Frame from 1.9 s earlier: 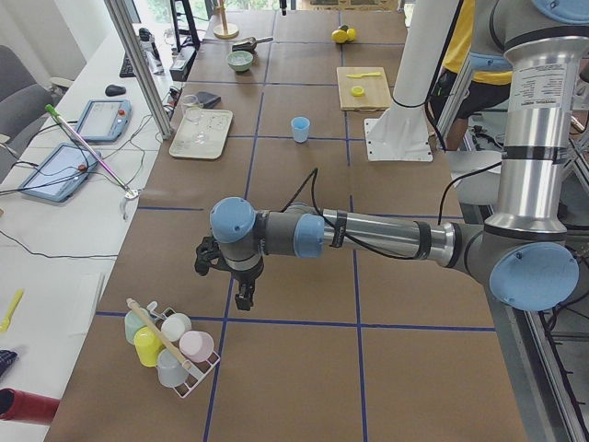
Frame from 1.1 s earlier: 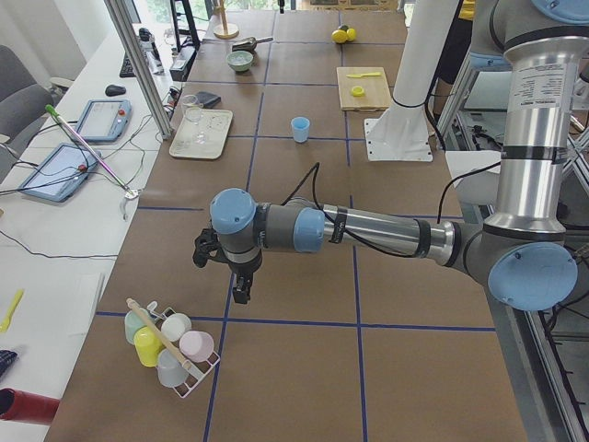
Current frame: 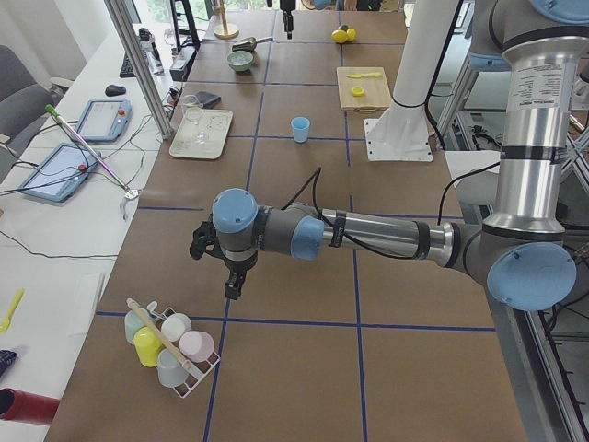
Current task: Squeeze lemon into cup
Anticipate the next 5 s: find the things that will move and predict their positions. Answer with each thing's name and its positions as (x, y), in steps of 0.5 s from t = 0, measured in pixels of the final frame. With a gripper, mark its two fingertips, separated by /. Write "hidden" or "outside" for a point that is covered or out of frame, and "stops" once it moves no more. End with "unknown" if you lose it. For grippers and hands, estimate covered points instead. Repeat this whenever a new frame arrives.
robot's right gripper: (291, 42)/(288, 36) (317, 73)/(314, 64) (340, 82)/(335, 74) (356, 92)/(349, 82) (357, 95)/(351, 85) (355, 97)/(351, 88) (357, 93)/(353, 84) (360, 96)/(356, 86) stops

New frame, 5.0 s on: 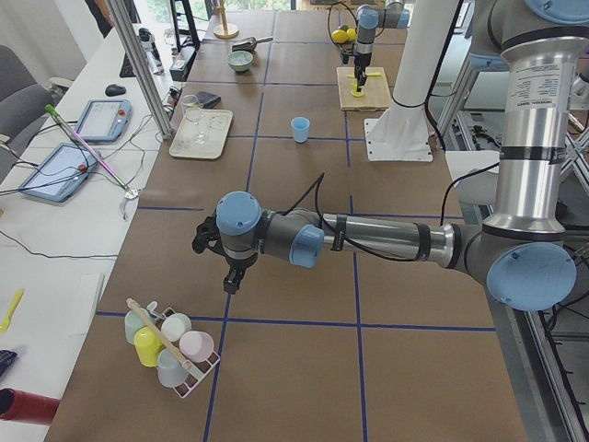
yellow lemon slice: (355, 87) (351, 82) (338, 87) (320, 99) (303, 109) (297, 113) hidden hidden hidden hidden hidden
robot's left gripper: (236, 287)/(250, 257) (236, 287)/(250, 258) (236, 287)/(250, 258) (237, 287)/(250, 258) (237, 289)/(251, 259) (240, 289)/(254, 259) (241, 288)/(254, 259) (241, 289)/(254, 259) (248, 274)/(259, 247) (259, 254)/(263, 229) (263, 252)/(265, 231)
robot's right gripper: (358, 94)/(357, 90) (355, 90)/(354, 87) (346, 91)/(345, 89) (323, 107)/(323, 104) (306, 119)/(307, 115) (300, 124)/(302, 118) (300, 126)/(302, 120) (299, 126)/(302, 118) (293, 106)/(297, 97) (285, 81)/(288, 73) (284, 79)/(287, 71)

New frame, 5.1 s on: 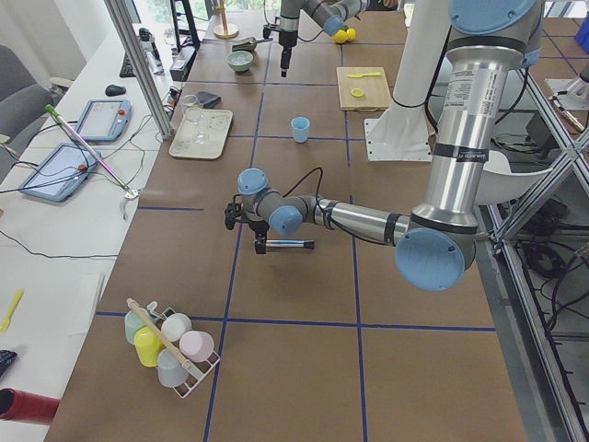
metal muddler with black tip: (283, 244) (283, 244) (283, 244) (283, 242) (282, 218) (279, 167) (276, 116) (278, 100) (283, 101) (287, 103) (291, 106)
robot's left gripper: (263, 253)/(265, 232) (265, 255)/(268, 235) (267, 253)/(269, 239) (269, 250)/(270, 242) (266, 227)/(268, 221) (260, 160)/(263, 154) (262, 105)/(267, 100) (268, 84)/(273, 79) (273, 87)/(277, 82) (279, 92)/(282, 88) (284, 97)/(287, 93)
robot's right gripper: (284, 79)/(287, 71) (284, 79)/(287, 71) (284, 79)/(287, 71) (284, 79)/(287, 71) (283, 76)/(286, 69) (278, 65)/(281, 58) (275, 58)/(278, 51) (274, 52)/(277, 45) stops

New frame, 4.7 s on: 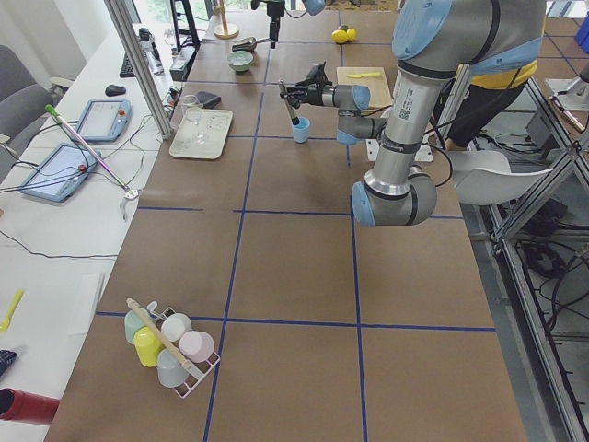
metal muddler with black tip: (289, 103) (292, 108) (294, 112) (296, 115) (296, 116) (288, 112) (273, 104) (259, 97) (257, 137) (263, 182) (276, 222)
robot's left gripper: (280, 95)/(283, 91) (285, 99)/(288, 95) (286, 107)/(290, 102) (288, 110)/(291, 106) (289, 110)/(292, 106) (290, 95)/(293, 92) (282, 71)/(286, 68) (250, 85)/(255, 81) (241, 132)/(245, 128) (251, 184)/(254, 179) (262, 229)/(264, 224)

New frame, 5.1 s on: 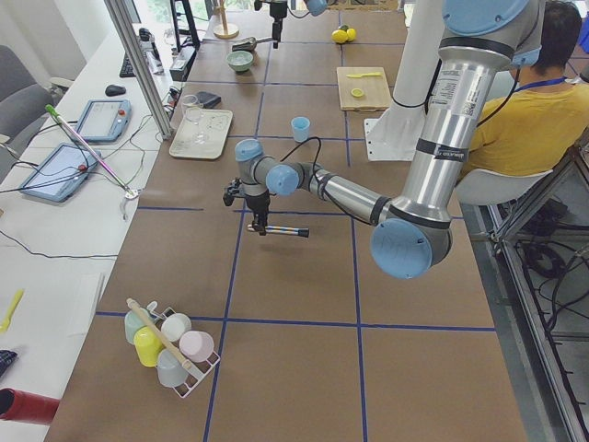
metal muddler with black tip: (278, 230) (280, 239) (281, 245) (281, 246) (281, 247) (281, 248) (281, 248) (281, 248) (281, 248) (281, 249) hidden
robot's left gripper: (263, 234)/(265, 229) (266, 250)/(267, 244) (267, 253)/(268, 247) (267, 255)/(268, 249) (268, 255)/(269, 250) (267, 255)/(268, 249) (266, 254)/(267, 248) (266, 256)/(268, 245) (255, 244)/(258, 230) (235, 243)/(243, 219) (231, 281)/(244, 251)
robot's right gripper: (276, 50)/(279, 44) (276, 50)/(279, 44) (276, 50)/(278, 44) (276, 50)/(278, 44) (276, 50)/(278, 44) (276, 50)/(278, 44) (276, 50)/(278, 43) (276, 50)/(278, 43) (274, 47)/(276, 41) (268, 37)/(269, 30) (268, 20)/(268, 13)

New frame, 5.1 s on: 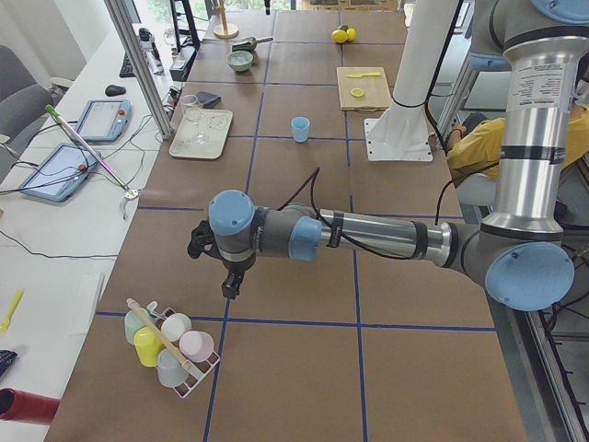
robot's left gripper: (235, 291)/(248, 260) (253, 319)/(264, 286) (254, 319)/(261, 285) (251, 325)/(260, 291) (250, 325)/(260, 292) (248, 325)/(259, 292) (250, 324)/(260, 292) (262, 325)/(268, 292) stops
robot's right gripper: (269, 17)/(269, 11) (277, 7)/(276, 1) (286, 7)/(285, 1) (292, 9)/(290, 2) stops

